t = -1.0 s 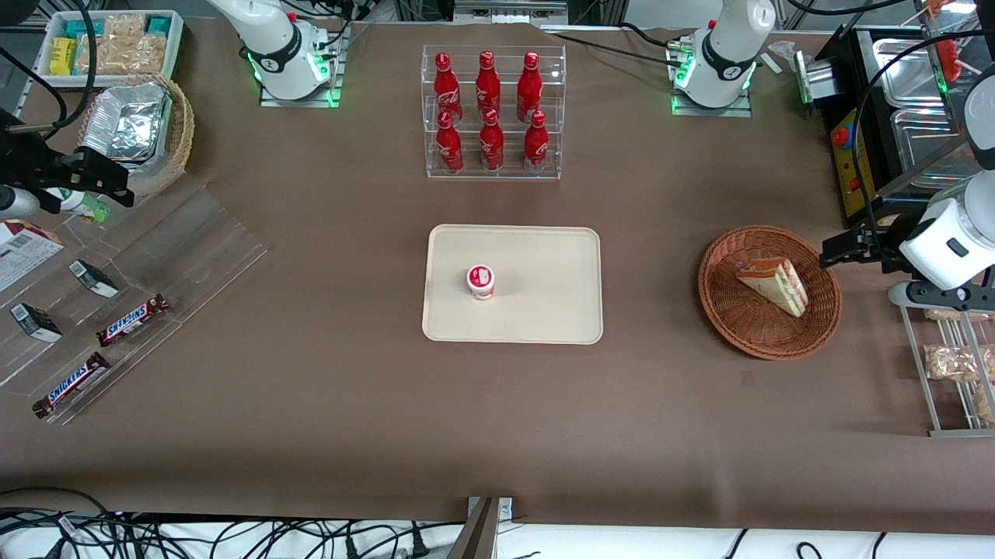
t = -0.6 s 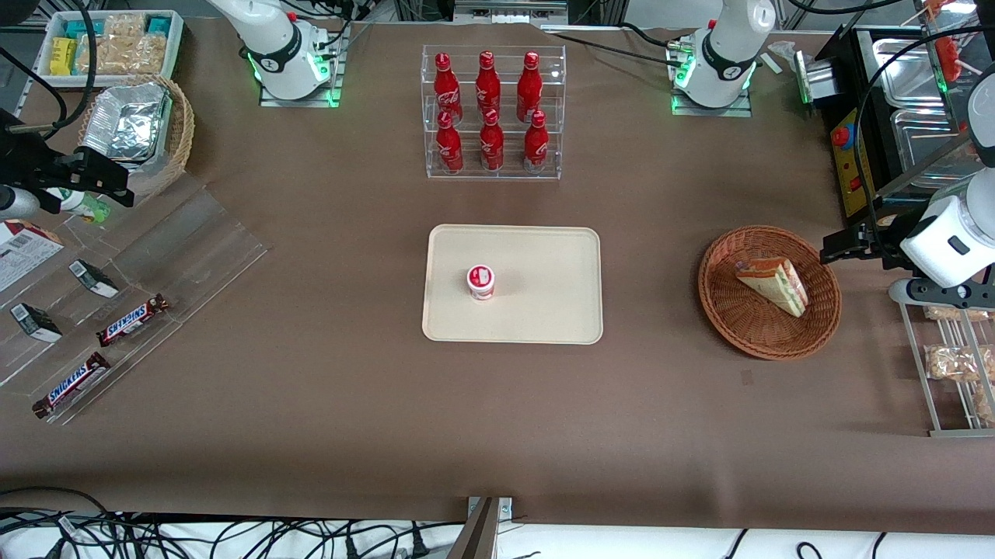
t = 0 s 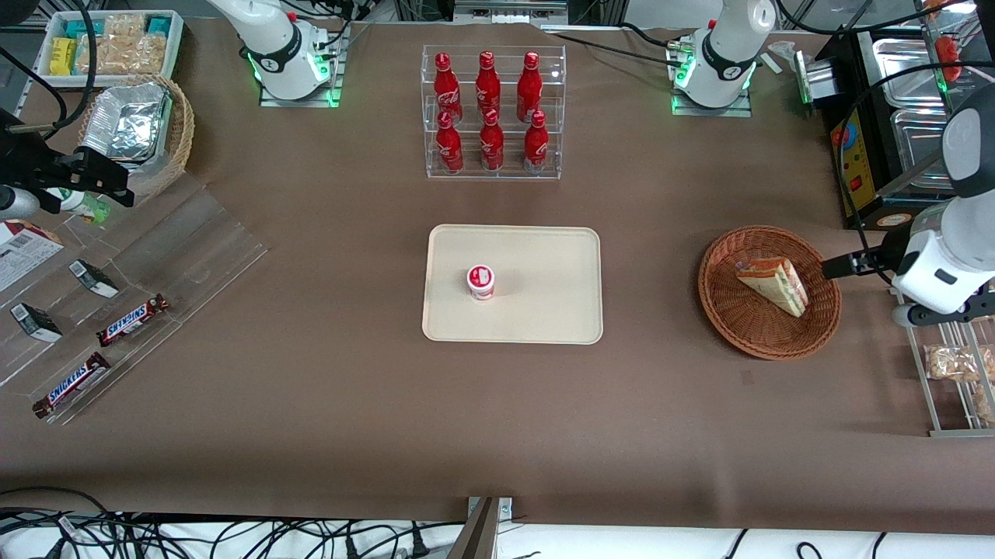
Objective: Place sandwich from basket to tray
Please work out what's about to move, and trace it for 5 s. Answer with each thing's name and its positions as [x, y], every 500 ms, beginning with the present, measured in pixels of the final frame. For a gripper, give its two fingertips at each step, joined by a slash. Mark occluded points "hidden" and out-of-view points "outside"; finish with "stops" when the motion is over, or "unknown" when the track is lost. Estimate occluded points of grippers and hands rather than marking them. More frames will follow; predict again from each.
wrapped triangular sandwich: [776, 284] [776, 284] [776, 284] [776, 284] [776, 284] [778, 273] [751, 273] [668, 259] [611, 261] [571, 267] [559, 274]
gripper: [827, 273]/[883, 262] [807, 303]/[843, 270] [791, 311]/[813, 275] [777, 307]/[793, 272] [775, 299]/[785, 276] [783, 284]/[794, 269] [749, 282]/[766, 268] [661, 261]/[681, 253] [601, 253]/[622, 247] [552, 260]/[572, 254] [540, 271]/[558, 266]

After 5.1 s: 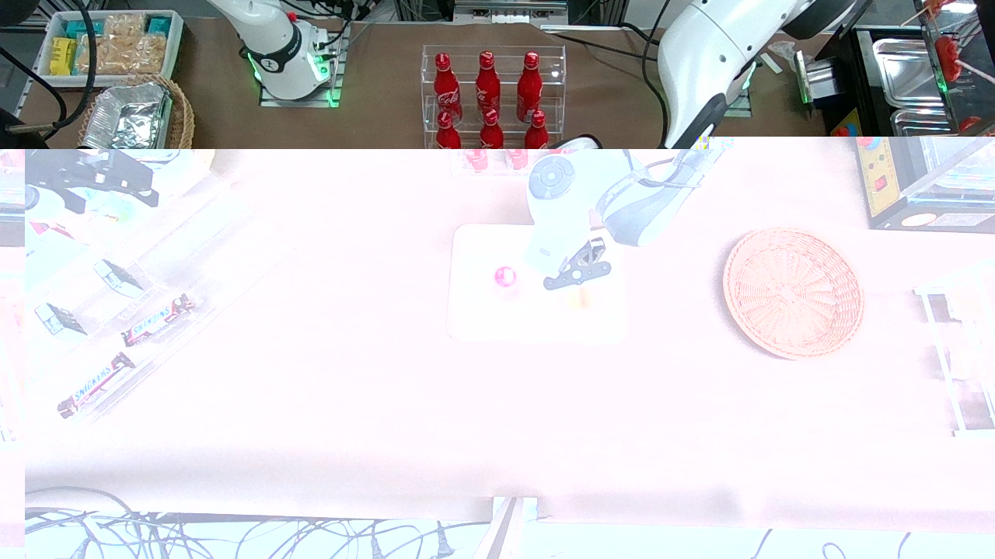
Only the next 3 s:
gripper: [540, 275]/[558, 270] [542, 280]/[562, 274] [534, 286]/[572, 274] [557, 305]/[599, 287] [619, 304]/[667, 284] [699, 296]/[752, 282] [783, 281]/[841, 279]

